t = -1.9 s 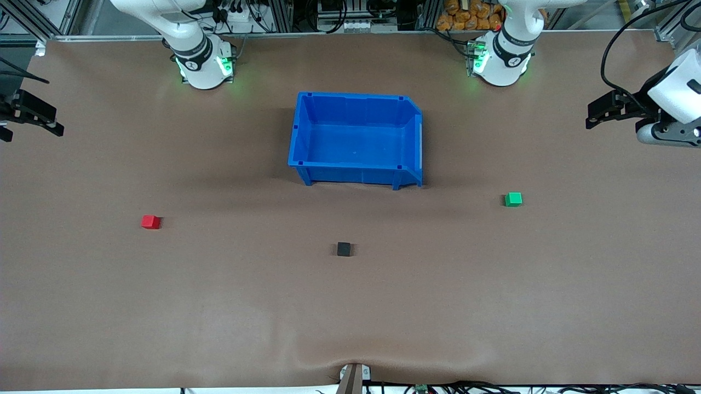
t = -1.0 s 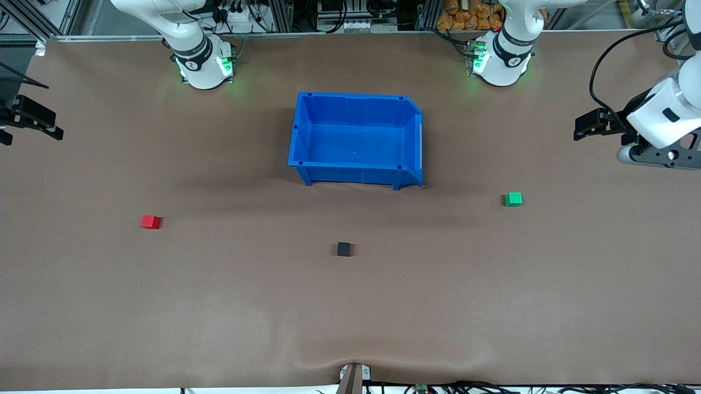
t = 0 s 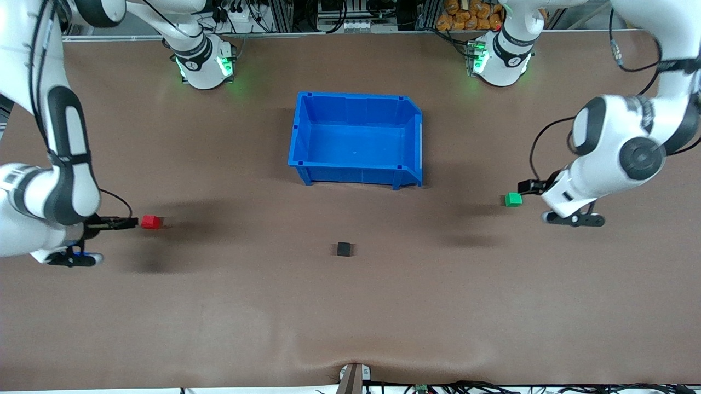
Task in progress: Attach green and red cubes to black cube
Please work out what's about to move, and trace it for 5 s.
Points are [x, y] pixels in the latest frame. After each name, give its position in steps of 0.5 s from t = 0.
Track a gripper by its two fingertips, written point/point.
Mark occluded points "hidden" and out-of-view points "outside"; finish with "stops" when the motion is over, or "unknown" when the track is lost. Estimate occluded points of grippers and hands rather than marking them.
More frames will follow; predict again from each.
red cube: [151, 222] [151, 222] [152, 222] [201, 236] [250, 249] [307, 250] [323, 247] [327, 247] stops
green cube: [514, 199] [514, 199] [514, 199] [514, 199] [514, 199] [511, 199] [502, 219] [468, 227] [426, 231] [390, 235] [372, 235]
robot's left gripper: [524, 194]/[557, 196] [503, 215]/[533, 216] [501, 210]/[530, 211] [498, 203]/[526, 203] [502, 204]/[529, 204] [505, 205]/[517, 202] [506, 224]/[515, 216] [460, 239]/[463, 228] [418, 242]/[420, 230] [392, 240]/[394, 228] [370, 244]/[372, 233]
robot's right gripper: [104, 219]/[134, 220] [132, 225]/[157, 227] [147, 223]/[158, 223] [174, 234]/[183, 239] [246, 245]/[251, 256] [310, 246]/[310, 259] [325, 241]/[324, 254] [328, 244]/[327, 257] [326, 238]/[324, 265] [276, 242]/[280, 272] [168, 230]/[184, 257]

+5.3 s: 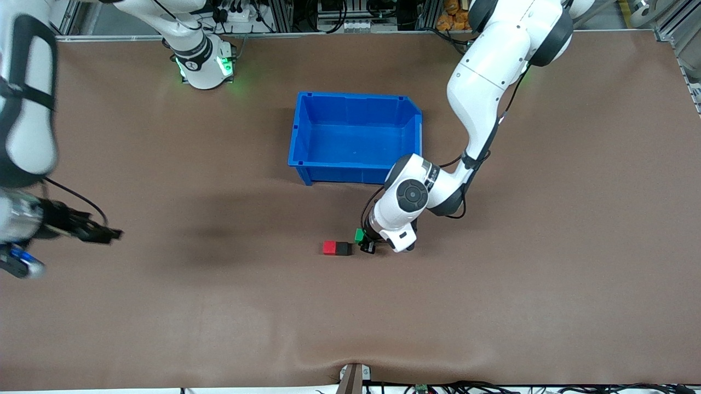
green cube: [361, 235] [359, 242] [357, 248] stops
robot's left gripper: [363, 243]/[365, 231] [362, 251]/[362, 240] [360, 255]/[360, 243] [358, 255]/[358, 243] [356, 259]/[357, 233] [363, 262]/[368, 234] [421, 263]/[434, 232] [513, 243]/[538, 216] [548, 187]/[585, 173] [574, 155]/[618, 154] [577, 139]/[624, 140]
robot's right gripper: [89, 218]/[118, 234] [4, 168]/[45, 170] [11, 128]/[56, 126] outside/[49, 122] [1, 128]/[52, 124] [0, 127]/[51, 123] [1, 127]/[52, 123] [3, 128]/[54, 124] [4, 128]/[55, 124] [3, 128]/[54, 124] outside/[51, 124]

